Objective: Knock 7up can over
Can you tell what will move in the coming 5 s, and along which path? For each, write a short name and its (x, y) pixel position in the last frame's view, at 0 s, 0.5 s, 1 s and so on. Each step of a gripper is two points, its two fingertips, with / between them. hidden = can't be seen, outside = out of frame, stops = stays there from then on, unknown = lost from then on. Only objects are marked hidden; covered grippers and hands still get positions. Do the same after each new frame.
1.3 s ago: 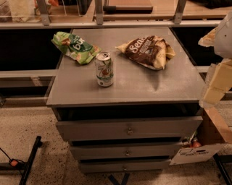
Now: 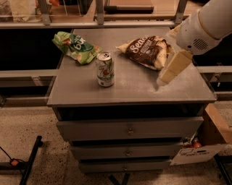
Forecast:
robot gripper: (159, 83)/(167, 35) (148, 78)/(156, 35) (140, 76)/(148, 36) (130, 77)/(138, 39) (114, 82)/(125, 45) (101, 87)/(115, 51) (94, 89)/(112, 55) (93, 89)/(112, 58) (93, 90)/(113, 61) (95, 83)/(109, 65) (99, 77)/(107, 66)

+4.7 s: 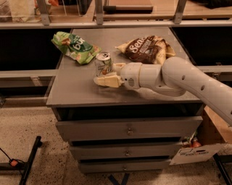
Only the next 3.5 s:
7up soda can: (104, 70) (106, 62) (104, 46) (103, 40) (108, 53) (118, 69) (117, 80) (112, 85)
robot gripper: (95, 80)/(107, 67) (99, 72)/(107, 61) (100, 58)/(106, 45) (103, 54)/(104, 40) (114, 65)/(111, 49) (126, 79)/(123, 63) (131, 86)/(126, 64) (133, 89)/(125, 60)

